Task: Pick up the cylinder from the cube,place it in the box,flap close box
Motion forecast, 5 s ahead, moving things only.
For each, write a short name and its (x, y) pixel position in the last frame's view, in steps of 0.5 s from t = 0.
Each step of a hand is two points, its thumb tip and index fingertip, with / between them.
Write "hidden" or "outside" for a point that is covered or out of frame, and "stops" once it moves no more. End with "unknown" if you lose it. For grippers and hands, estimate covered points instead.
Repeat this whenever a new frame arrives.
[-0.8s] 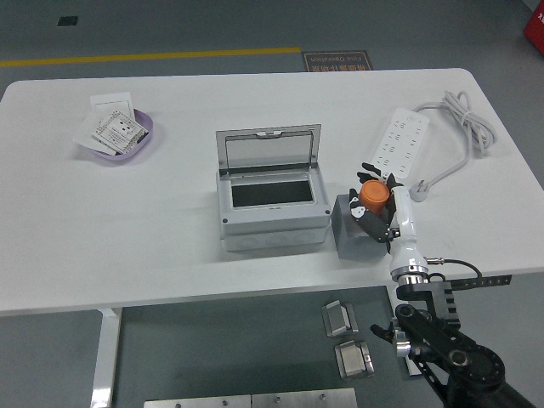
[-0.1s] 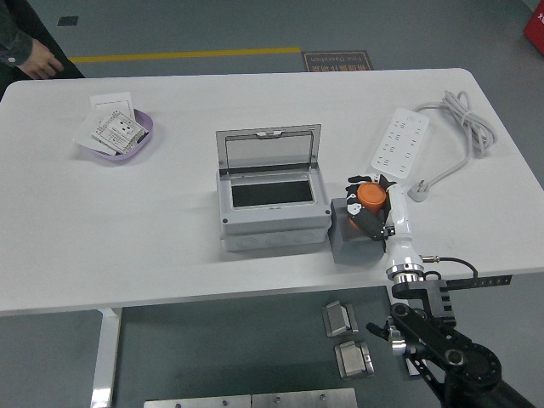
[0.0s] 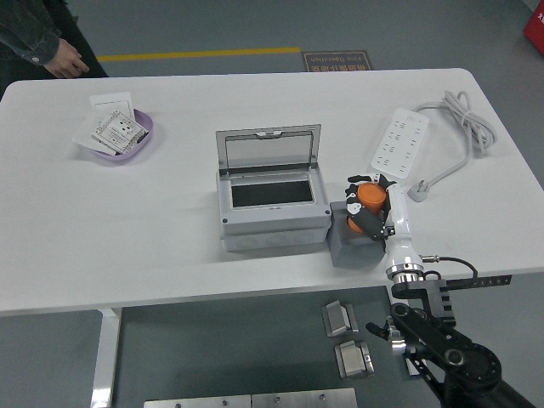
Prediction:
orange cylinder: (366, 207) (371, 198) (335, 175) (300, 160) (288, 178) (270, 184) (271, 185) (272, 185) hidden hidden hidden
white and black robot hand: (349, 196)/(347, 190) (354, 183)/(351, 178) (314, 168)/(310, 160) (278, 161)/(275, 150) (269, 180)/(264, 167) (246, 187)/(241, 177) (241, 184)/(235, 171) (238, 185)/(234, 166) (239, 183)/(241, 151) (244, 142)/(251, 111) (258, 129)/(266, 100)
human hand on the left: outside outside outside (190, 65)/(191, 72) (196, 94)/(192, 104) (197, 99)/(193, 105) (211, 73)/(208, 90) (219, 57)/(218, 81) outside outside outside
human hand on the right: (81, 56)/(88, 71) (168, 37)/(176, 58) (217, 91)/(226, 114) (257, 134)/(264, 159) (261, 118)/(264, 156) (259, 113)/(264, 154) (261, 111)/(265, 151) (262, 110)/(266, 148) (263, 110)/(267, 148) (264, 110)/(266, 152) (265, 111)/(264, 160)

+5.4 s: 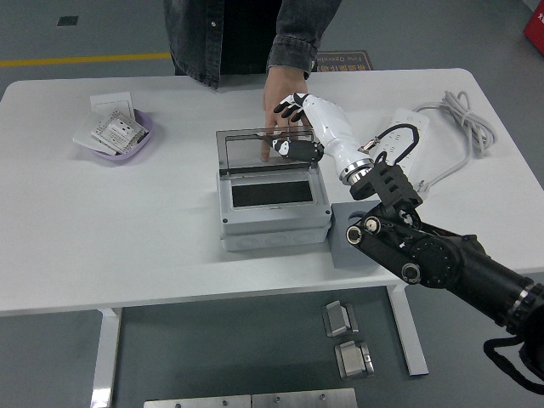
transparent box lid: (269, 149) (269, 158) (270, 164) (270, 172) (271, 185) stops
white and black robot hand: (266, 139)/(275, 111) (277, 158)/(285, 131) (268, 174)/(274, 146) (256, 189)/(260, 160) (266, 200)/(266, 169) (313, 179)/(323, 153) (411, 146)/(420, 135) (475, 122)/(472, 130) (485, 114)/(472, 130) (490, 111)/(475, 127) (493, 111)/(478, 127)
human hand on the left: outside (188, 94)/(179, 93) (193, 88)/(185, 86) (184, 77)/(177, 75) (132, 59)/(124, 58) outside outside outside outside outside outside
human hand on the right: (265, 115)/(264, 161) (267, 115)/(264, 156) (268, 118)/(263, 155) (267, 119)/(263, 156) (217, 101)/(224, 142) (56, 56)/(66, 69) outside outside outside outside outside

